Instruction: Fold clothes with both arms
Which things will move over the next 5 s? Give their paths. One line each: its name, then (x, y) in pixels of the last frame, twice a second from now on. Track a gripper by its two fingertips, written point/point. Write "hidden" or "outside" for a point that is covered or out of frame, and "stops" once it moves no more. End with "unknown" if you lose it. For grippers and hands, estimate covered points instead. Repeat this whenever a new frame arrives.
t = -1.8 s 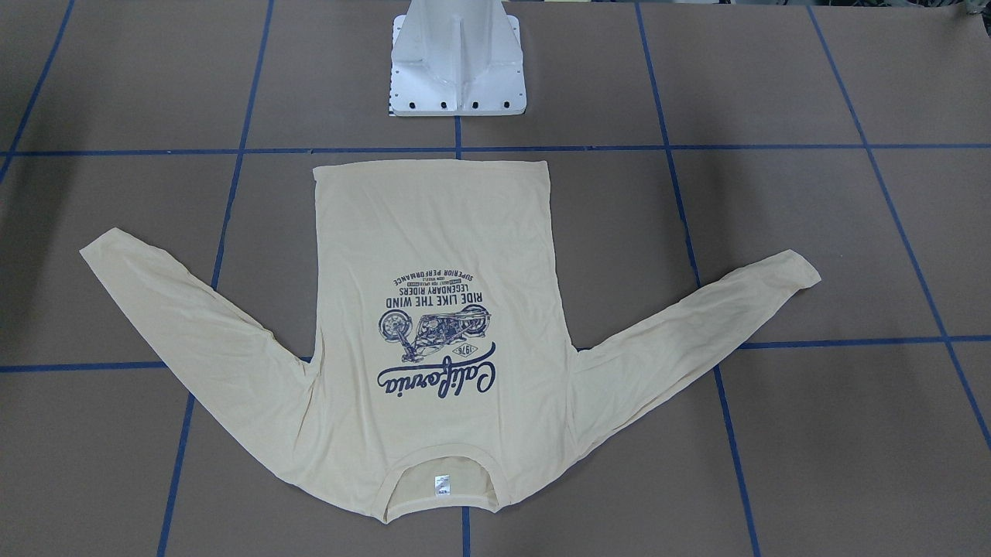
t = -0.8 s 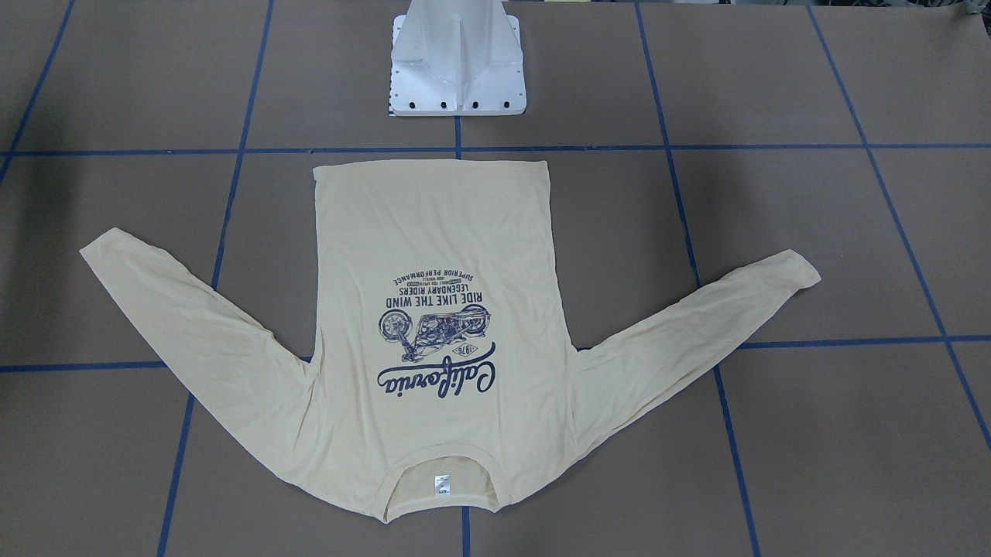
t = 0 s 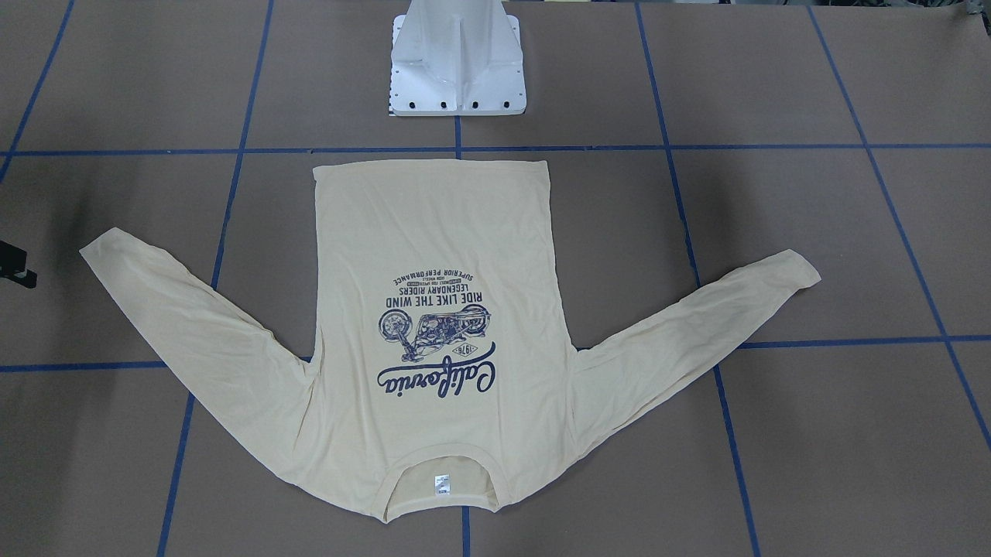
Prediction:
cream long-sleeve shirt: (435, 345) (435, 345) (435, 345) (435, 345) (435, 345) (435, 345) (435, 345) (435, 346) (439, 347) (450, 350) (458, 351)
robot's right gripper: (28, 282)/outside (104, 283)/(49, 291) (120, 251)/(69, 252) (127, 243)/(75, 244) (134, 247)/(81, 247) (131, 249)/(86, 249) (137, 254)/(116, 254) (144, 262)/(143, 262) (171, 288)/(169, 288) (260, 327)/(258, 327) (380, 356)/(378, 356)

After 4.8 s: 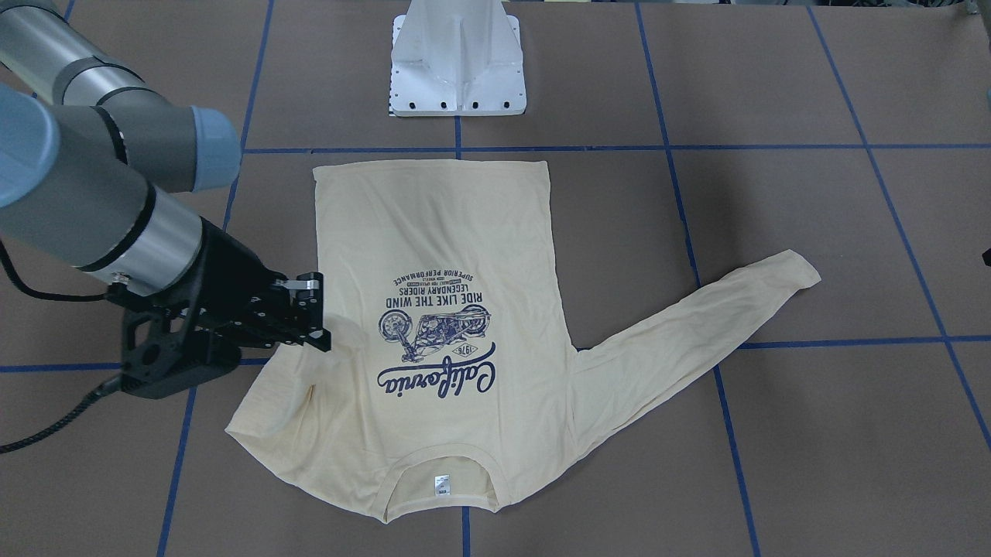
robot's left gripper: outside/(986, 263) outside/(987, 267) outside/(987, 272) outside/(987, 279) outside/(973, 273) outside/(974, 278) stops
robot's right gripper: (325, 344)/(323, 344) (433, 371)/(432, 372) (483, 377)/(481, 378) (495, 383)/(492, 384) (538, 375)/(484, 391) (527, 382)/(465, 395) (513, 398)/(457, 408) (502, 412)/(457, 419) (516, 414)/(488, 419) (519, 407)/(518, 407) (554, 384)/(548, 386)

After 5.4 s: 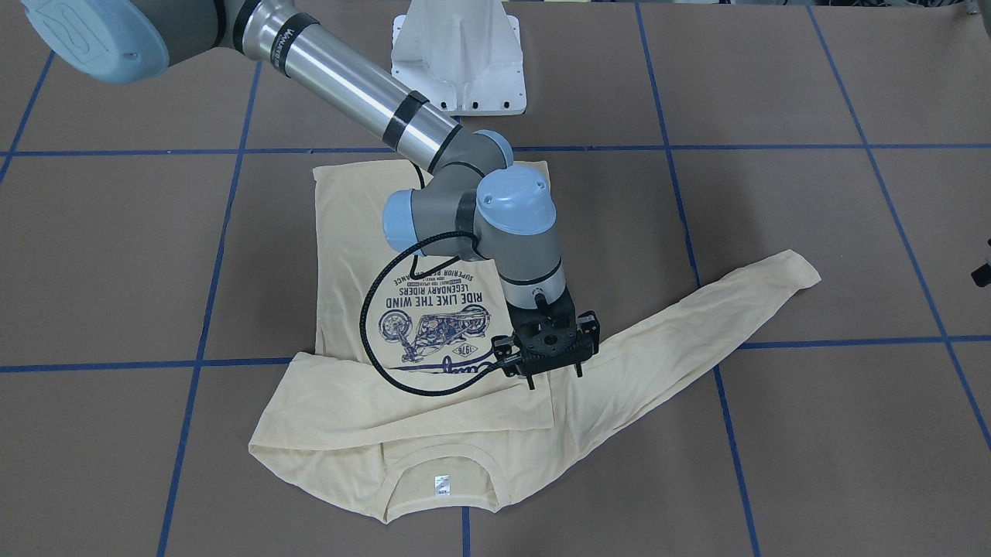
cream long-sleeve shirt: (468, 350) (468, 350) (468, 350) (468, 350) (468, 350) (468, 350) (468, 350) (467, 351) (465, 351) (456, 352) (447, 353)
robot's left gripper: outside/(975, 283) outside/(937, 285) (873, 281)/(823, 278) (806, 272)/(761, 275) (813, 269)/(768, 273) (817, 266)/(774, 270) (808, 274)/(783, 276) (787, 272)/(785, 272) (761, 264)/(758, 264) (715, 287)/(713, 287) (603, 254)/(600, 254)
robot's right gripper: (574, 376)/(538, 386) (579, 371)/(518, 384) (484, 361)/(417, 368) (364, 330)/(292, 334) (348, 322)/(274, 326) (346, 323)/(273, 326) (343, 325)/(269, 328) (337, 327)/(265, 329) (318, 328)/(246, 330) (201, 320)/(126, 326) (116, 307)/(38, 315)

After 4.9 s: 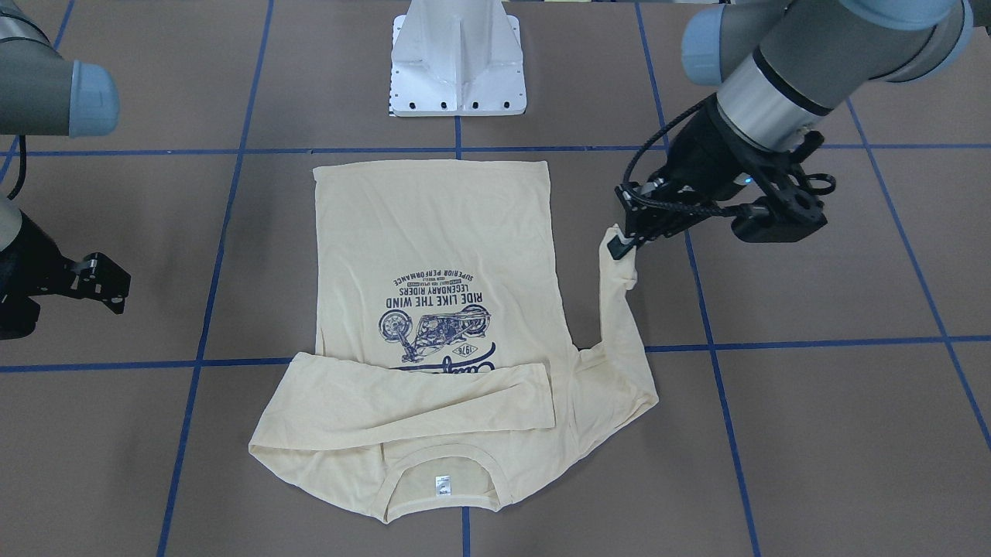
robot's left gripper: (622, 258)/(619, 258) (507, 278)/(504, 278) (495, 315)/(493, 315) (453, 328)/(450, 328) (414, 323)/(411, 323) (380, 303)/(347, 295) (386, 298)/(330, 284) (436, 271)/(379, 259) (519, 191)/(463, 173) (541, 168)/(484, 146) (541, 167)/(485, 144)
robot's right gripper: (122, 308)/(44, 316) (106, 306)/(27, 314) (107, 307)/(28, 315) (109, 308)/(30, 316) (111, 312)/(33, 319) (114, 316)/(36, 323) (122, 322)/(44, 329) (195, 278)/(124, 284) (291, 209)/(232, 215) (328, 183)/(278, 190) (345, 166)/(298, 173)

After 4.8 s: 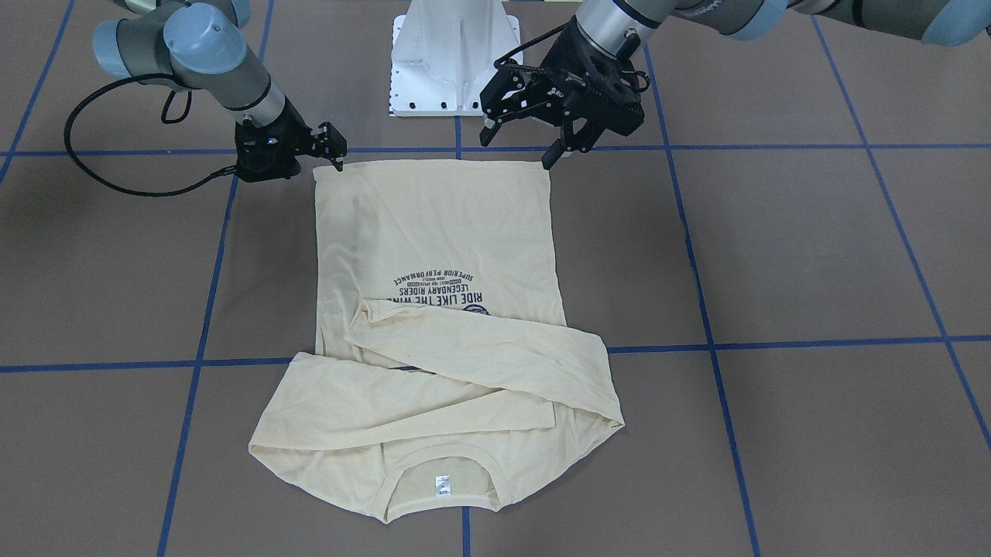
robot's left gripper: (541, 167)/(484, 145) (542, 167)/(485, 145) (542, 167)/(485, 145) (542, 167)/(485, 145) (543, 169)/(486, 147) (554, 174)/(498, 156) (554, 171)/(504, 163) (562, 175)/(515, 172) (565, 182)/(521, 181) (562, 174)/(520, 175) (558, 172)/(522, 172)
robot's right gripper: (340, 169)/(292, 177) (345, 167)/(302, 173) (340, 169)/(304, 174) (334, 171)/(314, 174) (328, 168)/(327, 169) (333, 164)/(332, 164) (330, 169)/(329, 169) stops

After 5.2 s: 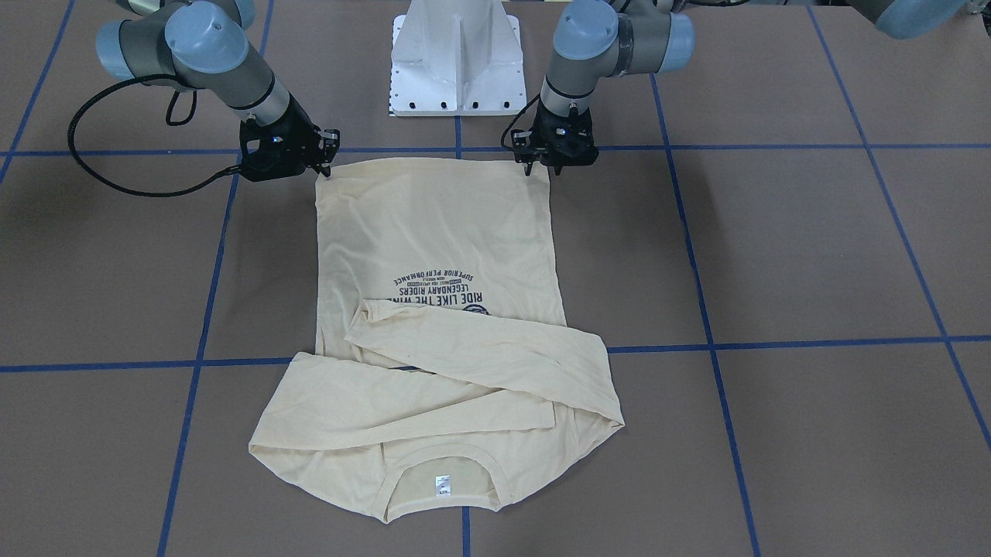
cream long-sleeve shirt: (437, 351) (438, 346) (439, 341) (440, 336) (438, 316) (437, 312) (438, 325) (438, 343) (438, 360) stops
robot's left gripper: (555, 173)/(525, 173) (547, 173)/(531, 173) (536, 159)/(535, 159) (540, 134)/(539, 134) (546, 129)/(545, 129) (544, 127)/(543, 127) (569, 158)/(568, 158) (609, 209)/(608, 209) (609, 265)/(607, 265) (594, 310)/(593, 310) (601, 378)/(600, 378)
robot's right gripper: (327, 174)/(327, 174) (326, 175)/(326, 175) (326, 175)/(325, 175) (323, 165)/(323, 165) (328, 117)/(327, 118) (328, 131)/(327, 131) (307, 191)/(307, 191) (296, 246)/(295, 247) (289, 322)/(288, 322) (301, 396)/(300, 396) (306, 415)/(305, 415)

